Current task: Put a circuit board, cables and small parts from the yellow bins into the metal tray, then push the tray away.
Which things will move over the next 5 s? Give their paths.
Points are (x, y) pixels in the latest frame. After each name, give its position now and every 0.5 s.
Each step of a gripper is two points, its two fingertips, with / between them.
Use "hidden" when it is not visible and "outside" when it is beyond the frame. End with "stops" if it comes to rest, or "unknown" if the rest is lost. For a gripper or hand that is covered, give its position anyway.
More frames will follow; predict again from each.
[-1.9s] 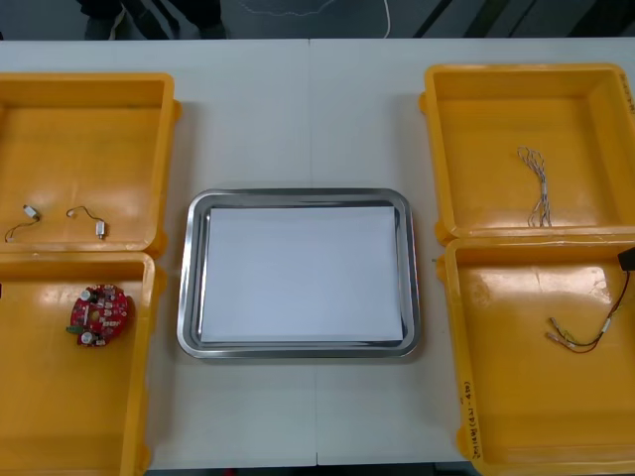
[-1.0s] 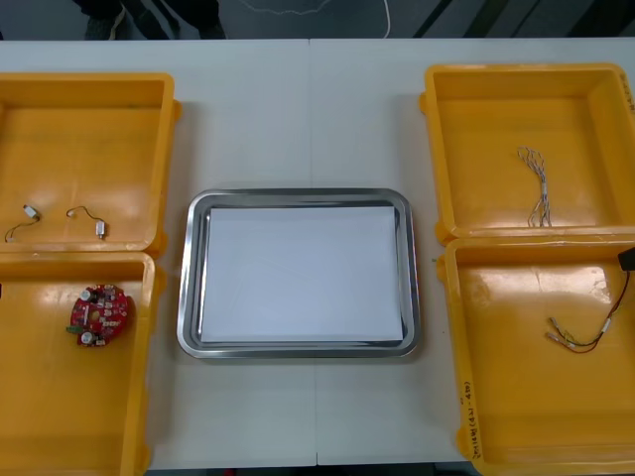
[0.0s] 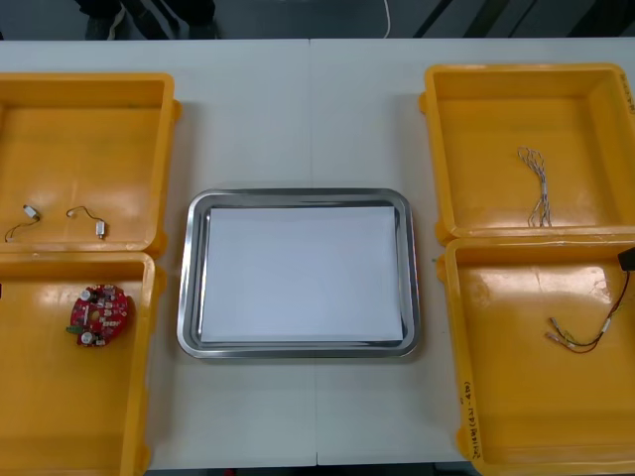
robot's left gripper: (3, 292)/outside (3, 292)/outside (3, 292)/outside (3, 292)/outside (3, 292)/outside (3, 292)/outside (3, 292)/outside (3, 293)/outside (22, 301)/outside (27, 314)/(4, 294) (40, 336)/(39, 300)
robot's right gripper: (615, 265)/outside (615, 265)/outside (615, 265)/outside (615, 265)/outside (615, 265)/outside (615, 265)/outside (615, 265)/outside (615, 265)/outside (619, 277)/outside (630, 287)/outside outside

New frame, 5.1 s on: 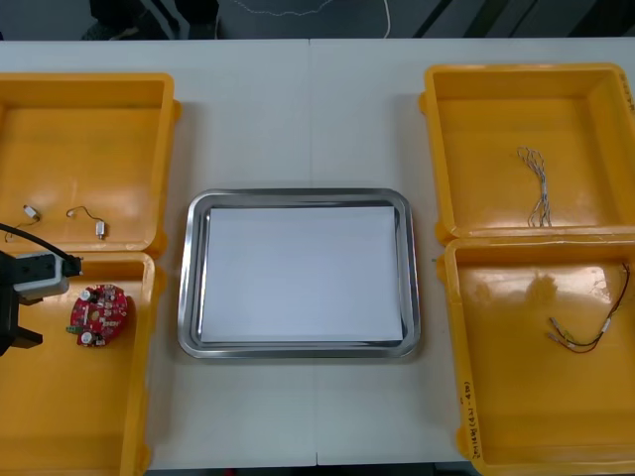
red round circuit board: (99, 315) (99, 315) (99, 315) (99, 315) (99, 315) (99, 315) (99, 316) (95, 319) (92, 322) (60, 322) (33, 346)
red, black and yellow cable: (594, 318) (594, 318) (594, 318) (594, 318) (594, 318) (594, 318) (593, 320) (589, 326) (584, 332) (582, 318) (545, 299)
robot's left gripper: (42, 339)/(44, 303) (59, 352)/(59, 318) (86, 342)/(84, 310) (90, 340)/(86, 308) (94, 344)/(90, 312) (95, 352)/(91, 321) (100, 360)/(95, 328) (101, 358)/(97, 333) (101, 351)/(100, 341) (63, 350)/(61, 340) (37, 375)/(34, 366)
robot's right gripper: outside (624, 297)/outside (610, 305)/outside (597, 308)/(628, 328) (599, 315)/(631, 334) (582, 318)/(613, 336) (583, 316)/(606, 330) (593, 324)/(593, 325) (592, 341)/(593, 342) (592, 324)/(593, 325) (554, 304)/(555, 304)

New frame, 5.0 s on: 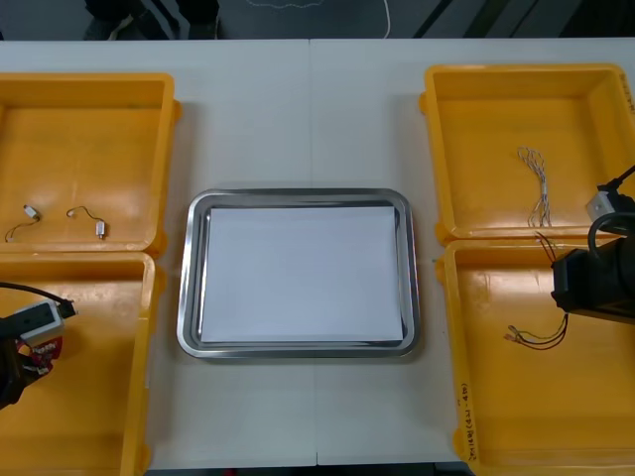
red round circuit board: (33, 346) (30, 352) (28, 358) (30, 362) (35, 366) stops
red, black and yellow cable: (545, 299) (521, 294) (498, 289) (490, 289) stops
robot's left gripper: (37, 375)/(34, 366) (32, 385)/(29, 376) (32, 384)/(29, 375) (35, 386)/(32, 377) (42, 394)/(35, 372) (24, 400)/(15, 367) (16, 386)/(5, 353) (23, 383)/(10, 353) (18, 388)/(3, 359) (18, 392)/(3, 364) (29, 397)/(15, 369)
robot's right gripper: (554, 304)/(555, 304) (530, 289)/(531, 289) (501, 288)/(501, 288) (493, 290)/(494, 290) stops

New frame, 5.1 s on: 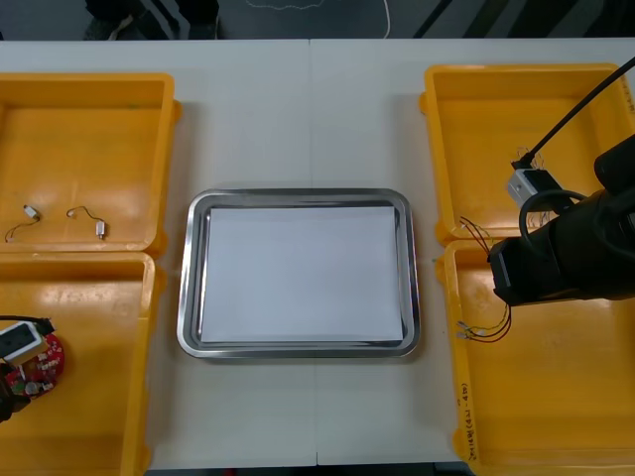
red round circuit board: (35, 366) (32, 365) (28, 365) (22, 370) (14, 365) (23, 323) (47, 273) (97, 257) (141, 260) hidden hidden
robot's left gripper: (30, 398)/(16, 370) (30, 398)/(17, 373) (24, 386)/(22, 382) (18, 395)/(17, 391) outside (10, 349)/(6, 346) (54, 307)/(49, 305) (111, 287)/(106, 286) (163, 292)/(159, 292) (214, 305)/(210, 304) (241, 308)/(236, 307)

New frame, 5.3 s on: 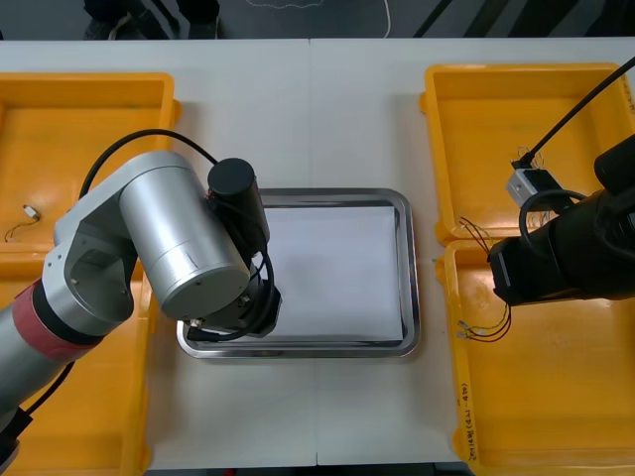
red, black and yellow cable: (490, 288) (490, 288) (490, 288) (490, 288) (490, 288) (485, 286) (474, 278) (457, 274) (417, 275) (389, 281) (369, 289)
robot's left gripper: (246, 323)/(242, 323) (249, 331)/(245, 330) (249, 328)/(245, 327) (253, 333)/(243, 331) (262, 336)/(230, 327) (281, 304)/(247, 294) (237, 255)/(201, 248) (170, 207)/(132, 205) (112, 192)/(75, 187) (62, 185)/(24, 186) (30, 196)/outside
robot's right gripper: (494, 288)/(495, 288) (494, 288)/(495, 288) (494, 288)/(495, 288) (494, 288)/(495, 288) (494, 288)/(495, 288) (493, 287)/(494, 287) (476, 282)/(477, 282) (463, 272)/(464, 272) (420, 274)/(421, 273) (386, 271)/(386, 270) (349, 273)/(349, 273)

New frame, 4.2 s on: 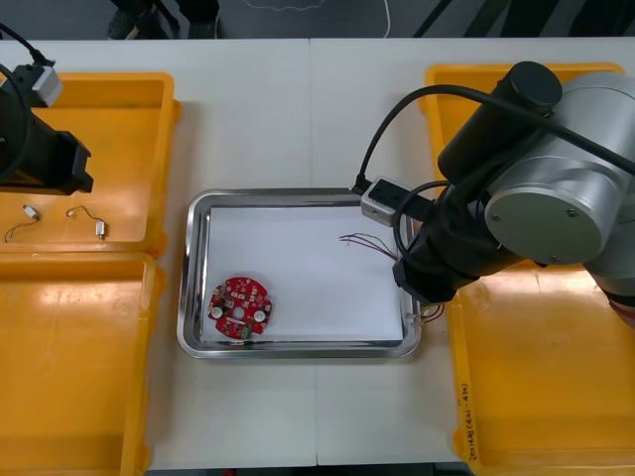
red, black and yellow cable: (401, 276) (381, 284) (361, 292) (341, 300) stops
robot's left gripper: (92, 188)/(55, 185) (45, 190)/(8, 187) (27, 194)/outside (22, 207)/outside (20, 204)/outside (30, 199)/outside (48, 207)/(18, 202) (54, 218)/(25, 214) (54, 219)/(25, 214) (58, 212)/(29, 207) (49, 211)/(41, 210)
robot's right gripper: (408, 273)/(408, 273) (369, 267)/(370, 267) (343, 282)/(343, 281) (346, 294)/(346, 293) (344, 297)/(345, 297) (343, 304)/(343, 303) (343, 319)/(342, 287) (349, 308)/(349, 275) (371, 255)/(375, 223) (408, 212)/(417, 180) (459, 174)/(474, 145)

